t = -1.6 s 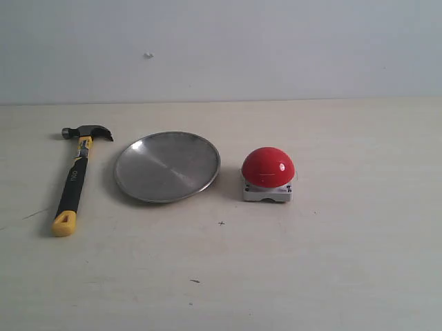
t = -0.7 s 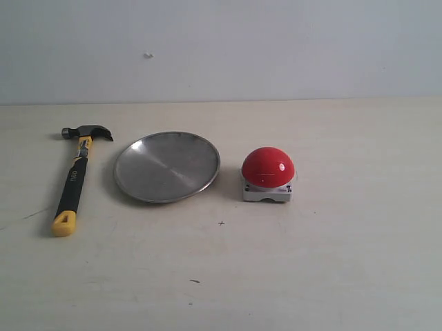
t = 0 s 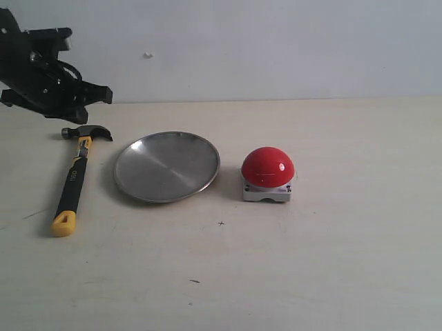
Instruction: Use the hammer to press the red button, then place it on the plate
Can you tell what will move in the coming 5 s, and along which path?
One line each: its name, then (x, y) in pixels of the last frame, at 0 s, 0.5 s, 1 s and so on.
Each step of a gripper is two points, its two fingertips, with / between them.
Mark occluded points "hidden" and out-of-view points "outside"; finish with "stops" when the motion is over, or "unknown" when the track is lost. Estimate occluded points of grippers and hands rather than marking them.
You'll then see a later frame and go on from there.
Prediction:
black and yellow claw hammer: (75, 177) (75, 177) (75, 177) (74, 177) (66, 178) (67, 169) (49, 144) (54, 127) (76, 127) (93, 138) (108, 130)
robot's left gripper: (85, 119)/(85, 119) (76, 122)/(76, 122) (70, 148)/(79, 148) (72, 149)/(93, 149) (74, 154)/(94, 154) (77, 152)/(92, 152) (54, 102)/(72, 102) (48, 65)/(70, 63) (72, 81)/(94, 79) (84, 89)/(106, 88) (99, 79)/(119, 77)

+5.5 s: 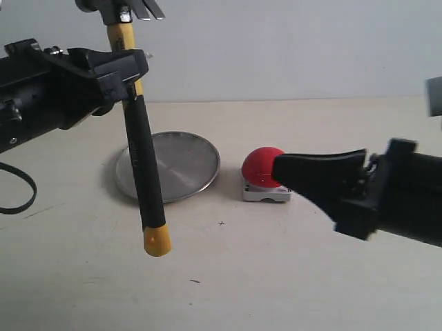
black and yellow claw hammer: (137, 114) (146, 123) (146, 123) (144, 137) (150, 137) (181, 136) (249, 131) (302, 119) (317, 130) (337, 136) (342, 111)
robot's left gripper: (127, 60)/(147, 58) (142, 72)/(162, 70) (142, 73)/(162, 71) (144, 88)/(163, 87) (145, 90)/(165, 90) (120, 70)/(161, 72) outside outside outside outside outside
robot's right gripper: (267, 168)/(272, 166) (143, 175)/(175, 158) (126, 164)/(161, 151) (110, 171)/(134, 162) (120, 169)/(136, 164) (133, 153)/(149, 153) (219, 139)/(237, 136) (281, 126)/(302, 122) (292, 125)/(313, 121) (310, 152)/(331, 148) (289, 186)/(308, 182)

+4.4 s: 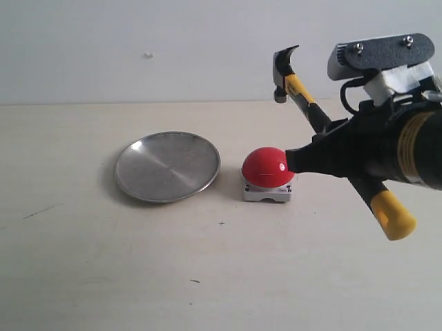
black and yellow claw hammer: (336, 141) (341, 116) (347, 91) (328, 103) (293, 139) (236, 145) (182, 74) (169, 127) (162, 151) (162, 157) (164, 159)
robot's right gripper: (310, 142)/(331, 138) (289, 190)/(308, 186) (313, 64)/(335, 65) (291, 201)/(310, 198) (267, 140)/(286, 140) (214, 141)/(231, 147) (166, 72)/(184, 75) (148, 149)/(164, 154) (157, 140)/(170, 148) (150, 153)/(162, 161) (151, 157)/(164, 163)

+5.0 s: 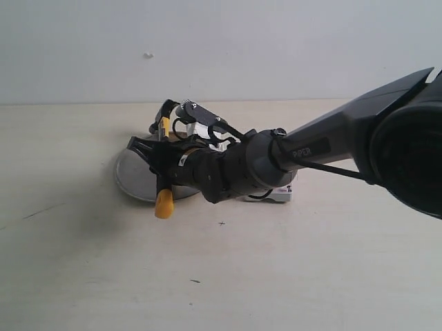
black and yellow claw hammer: (164, 159) (161, 164) (159, 169) stops
robot's right gripper: (151, 157)/(164, 163) (150, 164)/(166, 170) (150, 163)/(168, 169) (150, 136)/(151, 136) (140, 130)/(141, 130) (218, 178)/(218, 178) (318, 253)/(318, 253) (328, 252)/(328, 252) (413, 198)/(413, 198) outside outside

